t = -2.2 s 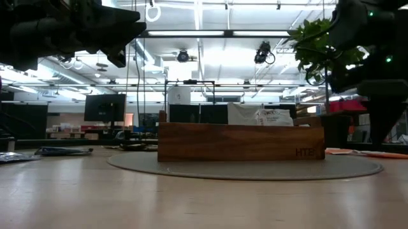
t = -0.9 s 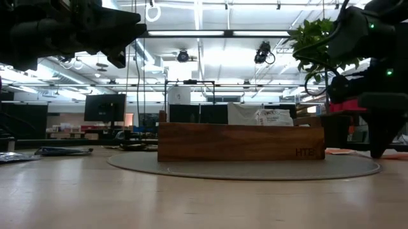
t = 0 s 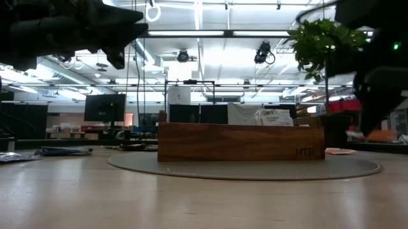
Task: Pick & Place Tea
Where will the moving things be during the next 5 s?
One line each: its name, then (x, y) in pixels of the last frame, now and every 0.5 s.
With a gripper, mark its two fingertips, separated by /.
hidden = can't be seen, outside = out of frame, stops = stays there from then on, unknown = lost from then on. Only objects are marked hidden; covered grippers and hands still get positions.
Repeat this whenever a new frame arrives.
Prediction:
white and orange tea bag: (372, 135) (316, 74) (271, 55) (226, 36) (222, 39) (217, 39) (213, 46) (209, 52) (205, 52) (204, 31) (205, 24)
robot's left gripper: (149, 28)/(145, 18) (162, 37)/(161, 26) (180, 26)/(180, 15) (191, 32)/(192, 22) (195, 34)/(197, 17) (199, 33)/(201, 13) (201, 33)/(203, 19) (202, 27)/(202, 27) (199, 40)/(199, 40) (198, 12)/(198, 12) (198, 10)/(198, 10)
robot's right gripper: (361, 134)/(361, 134) (308, 73)/(308, 73) (257, 63)/(257, 63) (224, 41)/(224, 41) (220, 43)/(220, 43) (213, 43)/(213, 43) (206, 35)/(206, 35) (208, 37)/(208, 35) (230, 11)/(230, 6) (226, 4)/(224, 12) (217, 3)/(213, 15)

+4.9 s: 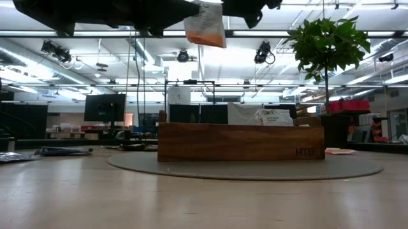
white and orange tea bag: (205, 24) (205, 25) (207, 32) (228, 44) (261, 59) (286, 81) (286, 90) (281, 107) (281, 125) (280, 129) (276, 133)
robot's left gripper: (197, 10)/(197, 10) (198, 10)/(198, 10) (198, 8)/(198, 7) (182, 8)/(179, 1) (148, 16)/(143, 7) (138, 19)/(132, 12) (141, 23)/(136, 15) stops
robot's right gripper: outside/(216, 12) (213, 1)/(210, 13) (212, 12)/(212, 13) (225, 30)/(225, 30) (273, 27)/(273, 27) (294, 65)/(294, 65) (293, 73)/(293, 73) (287, 90)/(287, 90) (284, 111)/(284, 111) (288, 120)/(286, 120) (282, 95)/(278, 94)

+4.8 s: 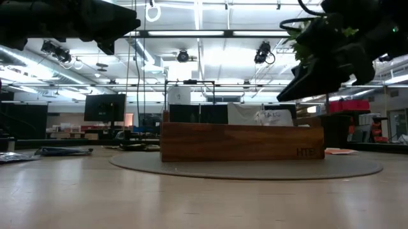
orange tea bag: (338, 151) (338, 151) (338, 151) (338, 151) (339, 151) (321, 128) (303, 104) (285, 80) (259, 70) (234, 60) (213, 53)
robot's left gripper: (141, 22)/(136, 15) (141, 23)/(136, 16) (141, 26)/(136, 19) (141, 27)/(136, 20) (140, 32)/(136, 26) (140, 32)/(136, 26) (140, 30)/(136, 23) (144, 35)/(142, 26) (157, 40)/(156, 30) (181, 45)/(181, 25) (200, 48)/(202, 31)
robot's right gripper: (281, 99)/(277, 99) (302, 107)/(300, 106) (336, 123)/(339, 122) (338, 140)/(349, 141) (341, 150)/(352, 151) (343, 154)/(344, 154) (330, 131)/(330, 131) (291, 78)/(291, 78) (245, 57)/(245, 57) (225, 49)/(225, 49) (221, 46)/(221, 46)

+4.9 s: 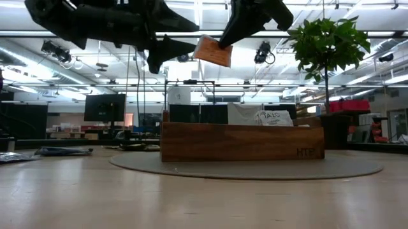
orange tea bag: (214, 52) (209, 57) (204, 62) (205, 45) (205, 39) (206, 33) (207, 30) (228, 47) (262, 55) (276, 80) (284, 111)
robot's left gripper: (198, 47)/(198, 29) (202, 43)/(203, 37) (201, 50)/(201, 50) (201, 27)/(201, 26) (201, 25)/(201, 25) (201, 20)/(201, 20) (201, 16)/(201, 16) (193, 16)/(193, 13) (156, 26)/(155, 23) (142, 32)/(141, 29) (142, 32)/(141, 29)
robot's right gripper: (221, 46)/(221, 46) (217, 42)/(217, 42) (230, 34)/(228, 34) (224, 19)/(221, 26) (217, 14)/(215, 24) (216, 13)/(213, 23) (214, 17)/(214, 19) (232, 38)/(232, 38) (266, 45)/(266, 45) (286, 75)/(286, 75) (285, 95)/(285, 95)

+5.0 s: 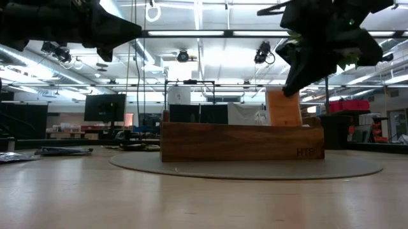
orange tea bag: (284, 111) (283, 123) (284, 127) (284, 128) stops
robot's left gripper: (142, 32)/(141, 29) (142, 33)/(141, 30) (142, 33)/(141, 30) (142, 33)/(141, 30) (142, 33)/(141, 30) (142, 35)/(141, 32) (136, 21)/(134, 18) (134, 21)/(133, 18) stops
robot's right gripper: (285, 95)/(285, 95) (282, 107)/(282, 107) (285, 111)/(282, 110) (282, 97)/(276, 95) (262, 65)/(262, 64) (253, 63)/(255, 65) (260, 84)/(266, 87) (267, 112)/(276, 115) (274, 134)/(284, 135) (275, 134)/(284, 136) (264, 130)/(272, 131)

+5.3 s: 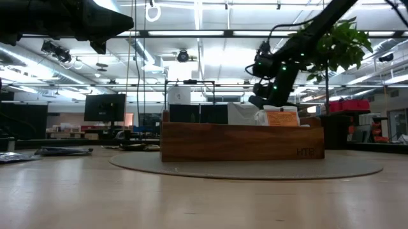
robot's right gripper: (262, 128)/(270, 129) (263, 137)/(270, 137) (267, 139)/(274, 139) (274, 141)/(280, 142) (272, 143)/(273, 143) (280, 148)/(280, 148) (298, 148)/(298, 148) (320, 151)/(320, 151) (319, 141)/(319, 141) (303, 138)/(305, 136) (312, 148)/(315, 146)

